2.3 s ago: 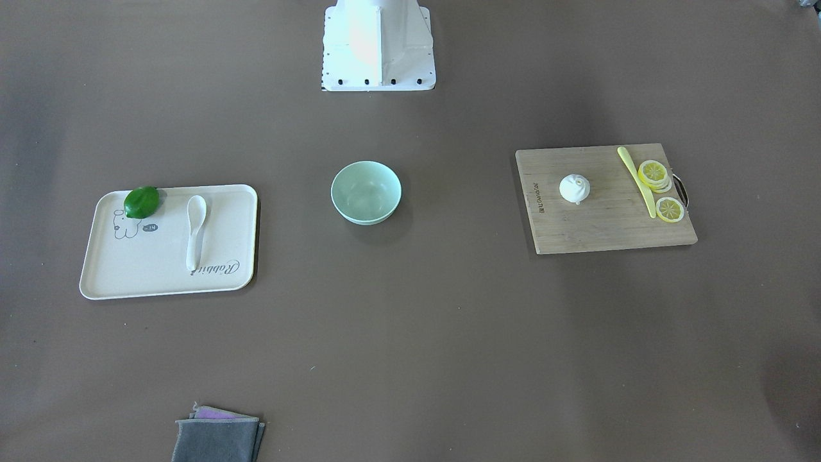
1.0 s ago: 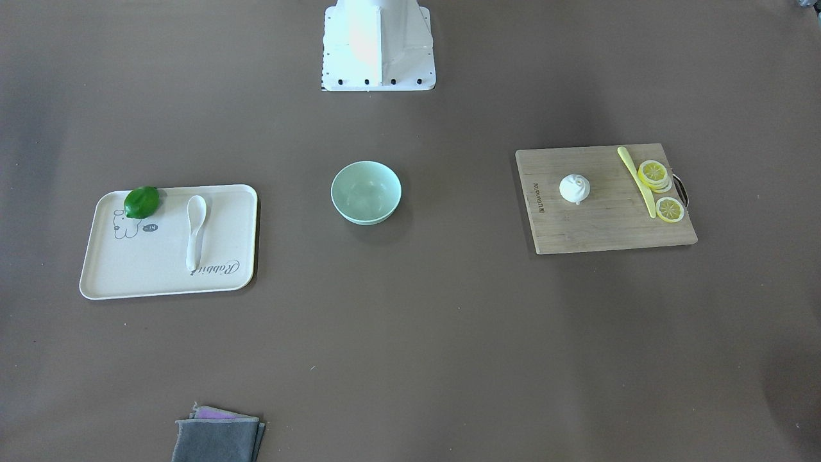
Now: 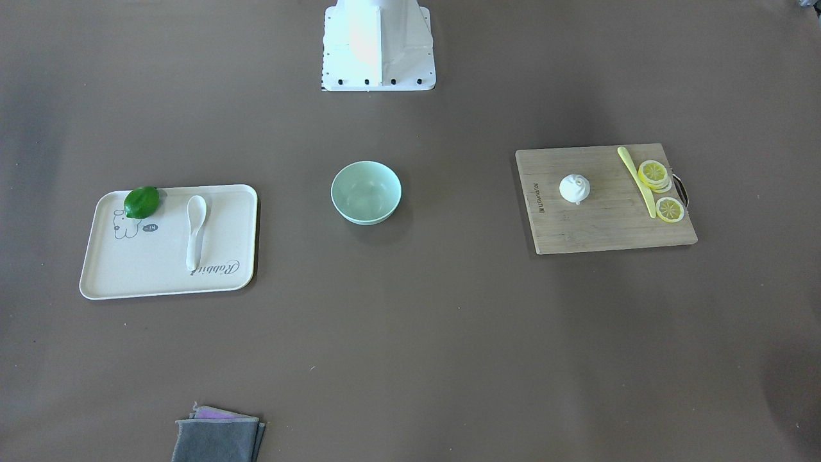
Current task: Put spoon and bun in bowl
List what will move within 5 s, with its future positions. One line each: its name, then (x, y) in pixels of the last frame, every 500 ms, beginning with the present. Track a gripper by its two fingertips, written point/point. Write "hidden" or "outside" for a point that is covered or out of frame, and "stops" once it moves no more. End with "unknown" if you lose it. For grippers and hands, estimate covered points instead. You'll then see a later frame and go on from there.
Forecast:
robot's left gripper: outside outside outside outside/(767, 197) (742, 229)/(690, 215) (717, 248)/(667, 230) (670, 242)/(621, 229) (623, 208)/(578, 195) (603, 196)/(560, 182) (602, 195)/(560, 181) (597, 194)/(555, 180)
robot's right gripper: outside outside outside outside outside outside outside outside outside (9, 233)/outside (17, 234)/outside

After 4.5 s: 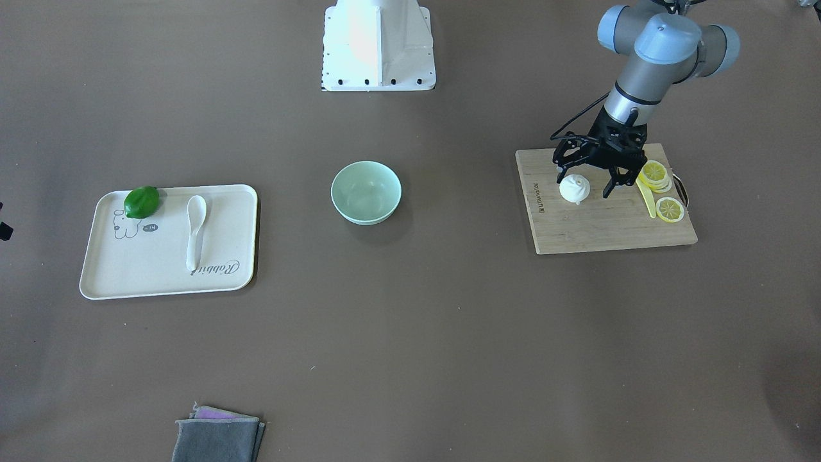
white bun: (575, 189) (575, 189) (575, 189) (573, 189) (572, 189) (555, 191) (522, 197) (448, 194) (390, 191) (374, 191) (358, 191)
robot's left gripper: (601, 195)/(559, 181) (597, 194)/(555, 180) (597, 195)/(556, 181) (593, 195)/(556, 183) (581, 193)/(559, 185) (571, 187)/(564, 184) (534, 198)/(525, 195) (455, 192)/(449, 190) (382, 188)/(376, 187) (364, 188)/(358, 187) (370, 194)/(352, 189)
robot's right gripper: (10, 233)/outside (18, 234)/outside (21, 235)/outside (24, 237)/outside (25, 238)/outside (29, 240)/outside (52, 244)/(1, 256) (73, 250)/(24, 258) (99, 254)/(51, 260) (113, 256)/(66, 262) (140, 252)/(93, 256)

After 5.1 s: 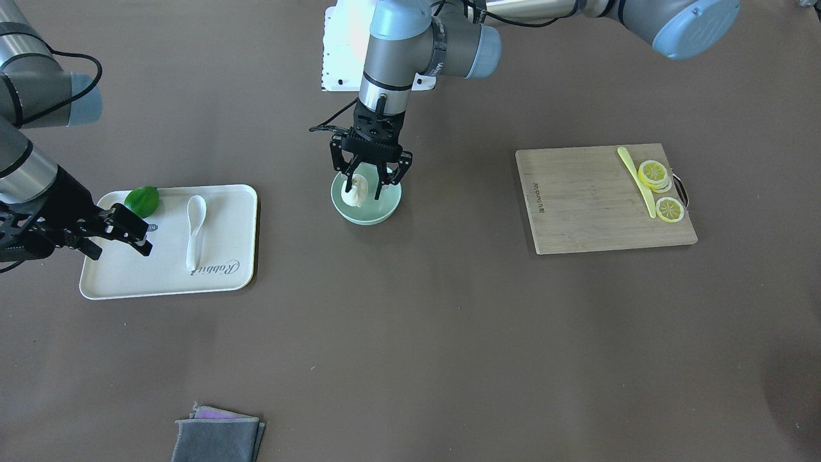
white bun: (355, 191) (364, 198) (372, 204) stops
white spoon: (195, 228) (195, 228) (195, 228) (195, 228) (195, 228) (195, 228) (197, 231) (199, 233) (237, 229) (294, 221) (339, 211)
robot's left gripper: (375, 196)/(350, 189) (401, 211)/(352, 199) (419, 226)/(368, 214) (424, 230)/(373, 217) (426, 231)/(374, 218) (426, 232)/(374, 219) (426, 232)/(375, 219) (430, 235)/(378, 222) (484, 253)/(430, 238) (599, 267)/(541, 246) (634, 268)/(575, 246)
robot's right gripper: (148, 250)/(102, 253) (194, 240)/(150, 240) (213, 233)/(170, 232) (211, 232)/(172, 230) (210, 236)/(176, 234) (208, 241)/(178, 240) (203, 243)/(185, 243) (202, 247)/(194, 247) (237, 244)/(228, 243) (299, 237)/(290, 236) (346, 229)/(338, 228)

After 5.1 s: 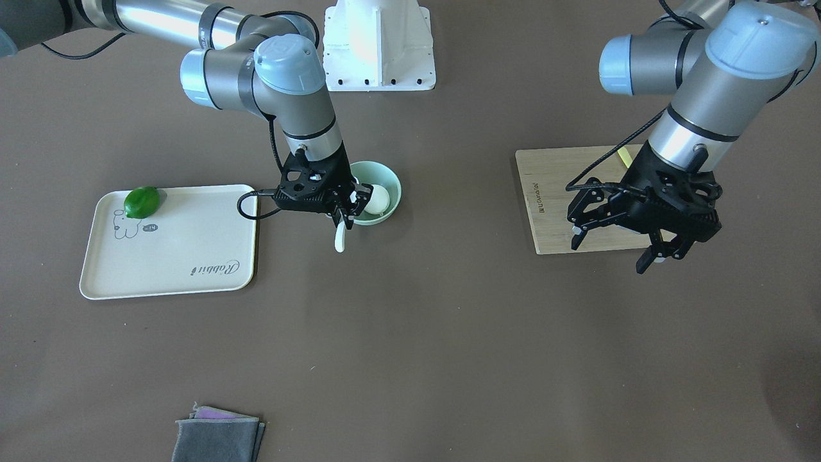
robot's left gripper: (635, 268)/(576, 246) (636, 268)/(577, 247) (638, 269)/(579, 247) (647, 271)/(586, 249) (703, 272)/(640, 251) (765, 277)/(699, 257) (799, 275)/(732, 261) outside/(773, 239) outside outside outside
robot's right gripper: (349, 227)/(341, 226) (355, 218)/(347, 218) (353, 208)/(335, 207) (347, 197)/(300, 194) (267, 227)/(212, 223) (142, 252)/(75, 259) (67, 259)/outside outside outside outside outside

